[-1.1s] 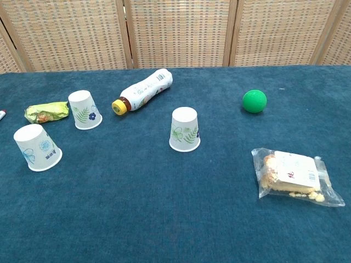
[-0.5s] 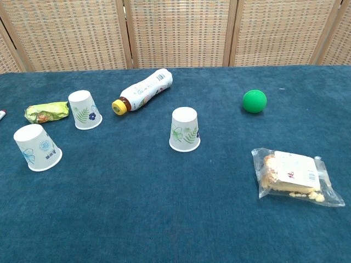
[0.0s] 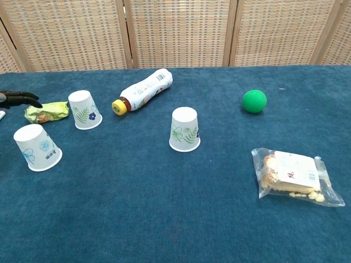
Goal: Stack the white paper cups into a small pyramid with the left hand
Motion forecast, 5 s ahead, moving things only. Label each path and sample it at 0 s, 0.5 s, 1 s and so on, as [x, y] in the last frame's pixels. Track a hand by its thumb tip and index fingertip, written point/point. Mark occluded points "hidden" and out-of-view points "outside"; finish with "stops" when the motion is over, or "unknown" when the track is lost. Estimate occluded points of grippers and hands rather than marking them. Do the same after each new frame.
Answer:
white paper cup with light blue flowers: [38, 148] [36, 145] [93, 112] [135, 120] [151, 129] stops
white paper cup with fern and navy flower: [85, 110] [85, 110] [85, 110] [85, 110] [85, 110] [85, 110] [85, 110] [89, 103] [120, 86] [148, 85] [163, 93]
five-fingered robot hand: [0, 155]/[42, 107] [24, 153]/[40, 128] [82, 121]/[94, 93] [124, 126]/[137, 98] [130, 129]/[153, 92] [84, 102]/[108, 55] [76, 121]/[92, 93] [87, 112]/[94, 91] [117, 96]/[124, 72] [143, 96]/[154, 70] [159, 102]/[171, 78]

